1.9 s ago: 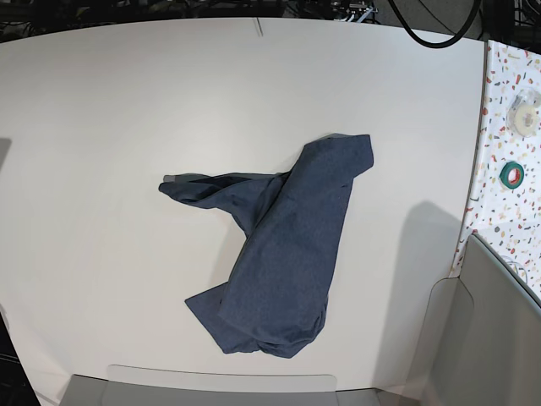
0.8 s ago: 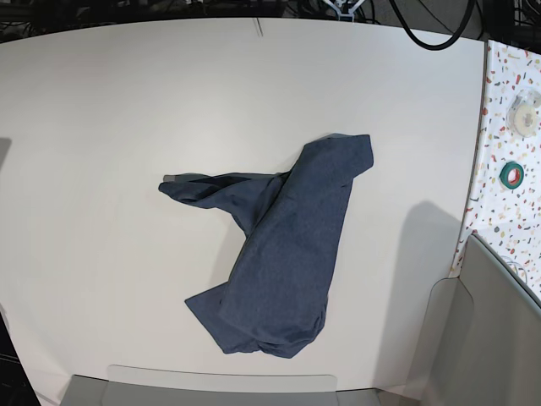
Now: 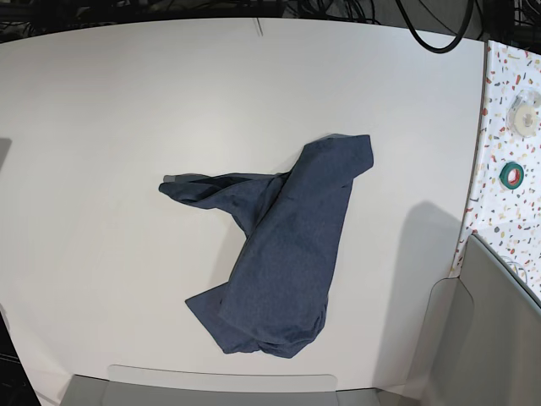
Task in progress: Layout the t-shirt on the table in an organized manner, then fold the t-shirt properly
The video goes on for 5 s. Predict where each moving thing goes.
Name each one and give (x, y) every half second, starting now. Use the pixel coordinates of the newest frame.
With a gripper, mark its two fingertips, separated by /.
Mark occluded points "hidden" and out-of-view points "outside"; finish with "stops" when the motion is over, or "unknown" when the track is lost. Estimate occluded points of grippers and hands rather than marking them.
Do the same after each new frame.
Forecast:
dark blue t-shirt: (281, 250) (281, 250) (281, 250) (281, 250) (281, 250) (281, 250) (281, 250) (281, 250) (281, 250) (274, 249) (265, 247)
left gripper: outside outside (152, 29)/(156, 29) (152, 38)/(156, 37) (154, 60)/(160, 59) (161, 133)/(180, 134) (188, 181)/(205, 185) (188, 196)/(202, 201) (204, 198)/(212, 201) (201, 199)/(206, 201) (191, 200)/(196, 202)
right gripper: outside (352, 25)/(356, 27) (350, 91)/(355, 94) (353, 105)/(358, 108) (355, 116)/(361, 119) (350, 117)/(362, 122) (350, 118)/(365, 125) (351, 116)/(365, 122) (352, 116)/(366, 122) (340, 109)/(354, 118) (325, 100)/(339, 112)

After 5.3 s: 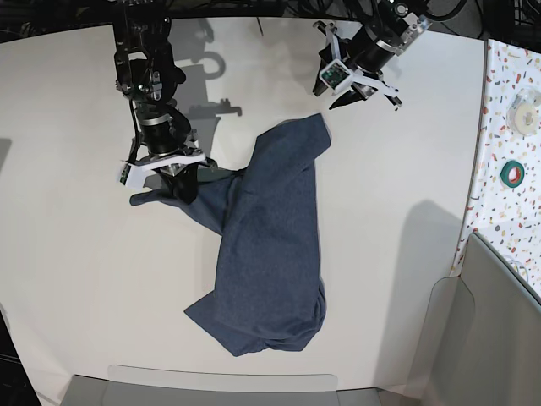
dark blue t-shirt: (260, 245) (256, 237) (249, 232) (248, 234) (243, 239) (242, 236) (242, 222) (242, 217) stops
left gripper: (185, 201)/(189, 202) (182, 176)/(186, 177) (172, 171)/(177, 172) (160, 181)/(165, 182) (121, 209)/(126, 209) (120, 217)/(125, 217) (126, 178)/(130, 178) (129, 160)/(134, 160) (130, 157)/(134, 157) (131, 156)/(135, 156) (132, 153)/(136, 153)
right gripper: (315, 95)/(330, 108) (266, 103)/(276, 118) (277, 124)/(283, 127) (299, 138)/(304, 140) (362, 186)/(367, 188) (381, 185)/(388, 188) (352, 155)/(365, 164) (299, 150)/(314, 162) (269, 154)/(282, 166) (270, 162)/(281, 170) (276, 173)/(284, 179)

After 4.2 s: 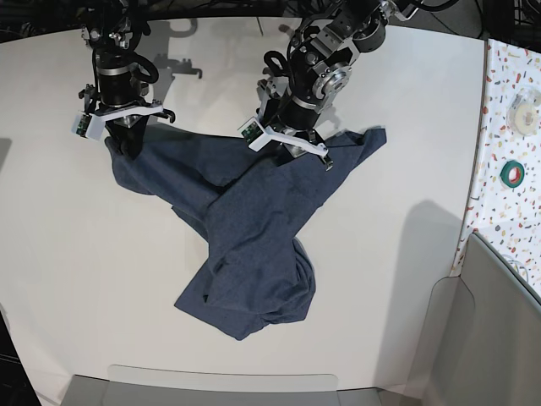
dark blue t-shirt: (242, 217) (242, 217) (242, 218) (242, 218) (241, 217) (239, 216) (240, 216) (250, 217) (257, 219) (264, 221) (269, 223)
left gripper: (130, 157)/(134, 157) (131, 155)/(136, 155) (132, 152)/(137, 152) (134, 149)/(138, 149) (134, 142)/(138, 142) (131, 134)/(138, 135) (128, 120)/(146, 125) (144, 197)/(163, 201) (199, 230)/(214, 232) (255, 262)/(265, 262) (279, 263)/(287, 262)
right gripper: (267, 155)/(279, 165) (272, 166)/(282, 174) (278, 178)/(285, 183) (283, 189)/(288, 192) (295, 205)/(300, 206) (320, 221)/(324, 223) (331, 224)/(336, 226) (358, 234)/(362, 236) (387, 243)/(393, 246) (417, 251)/(423, 256) (423, 252)/(430, 258)

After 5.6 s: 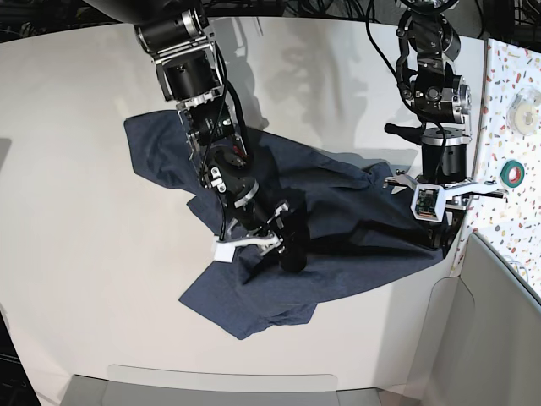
dark blue t-shirt: (275, 225) (277, 228) (281, 233) (281, 231) (281, 228) (280, 228) (279, 230) stops
left gripper: (291, 271)/(298, 270) (293, 290)/(300, 288) (286, 313)/(293, 311) (269, 347)/(276, 345) (265, 323)/(274, 321) (280, 272)/(290, 269) (278, 279)/(287, 277) (284, 289)/(292, 287) (296, 276)/(305, 272) (333, 286)/(343, 282) (347, 247)/(355, 242)
right gripper: (438, 253)/(444, 257) (436, 271)/(442, 276) (436, 295)/(443, 301) (435, 292)/(442, 297) (435, 287)/(442, 292) (435, 285)/(442, 290) (433, 279)/(439, 284) stops

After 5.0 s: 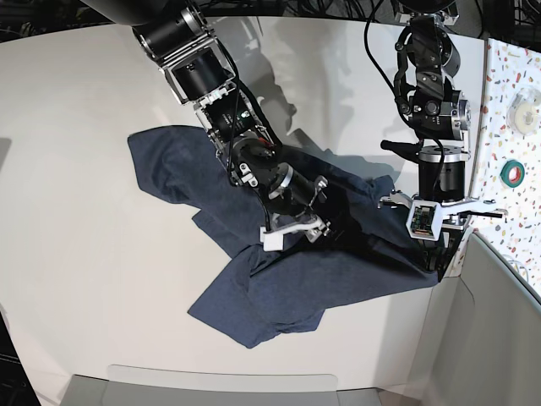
dark blue t-shirt: (279, 234) (283, 234) (285, 233) (284, 233) (283, 233) (277, 234) (262, 237) (279, 233) (290, 231) stops
left gripper: (347, 247)/(355, 242) (340, 268)/(347, 263) (326, 282)/(333, 278) (304, 291)/(311, 287) (271, 293)/(278, 291) (240, 296)/(247, 294) (212, 299)/(220, 299) (245, 292)/(252, 290) (269, 298)/(277, 295) (269, 310)/(279, 306) (285, 288)/(297, 282)
right gripper: (432, 275)/(439, 280) (439, 272)/(446, 278) (441, 270)/(448, 276) (440, 269)/(447, 274) (440, 269)/(447, 274) (440, 269)/(447, 274) (440, 269)/(446, 274) (438, 264)/(445, 269) stops

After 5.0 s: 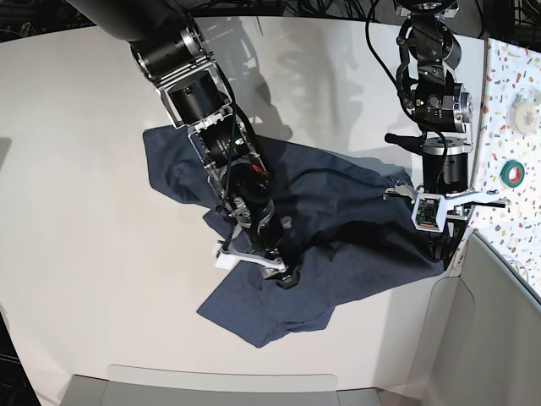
dark blue t-shirt: (290, 231) (290, 231) (279, 233) (280, 233) (282, 234) (282, 239) (274, 240) (278, 244) (277, 240) (274, 234) (270, 228)
left gripper: (285, 288)/(297, 282) (290, 277)/(301, 271) (290, 288)/(299, 283) (305, 275)/(314, 270) (316, 272)/(324, 266) (306, 305)/(315, 300) (302, 311)/(311, 306) (311, 283)/(319, 278) (309, 286)/(317, 280) (303, 297)/(311, 292) (298, 308)/(305, 303)
right gripper: (439, 264)/(445, 269) (439, 264)/(445, 269) (404, 257)/(411, 262) (411, 259)/(417, 265) (414, 269)/(421, 274) (403, 308)/(410, 313) (372, 326)/(380, 331) (374, 367)/(382, 370) outside outside outside

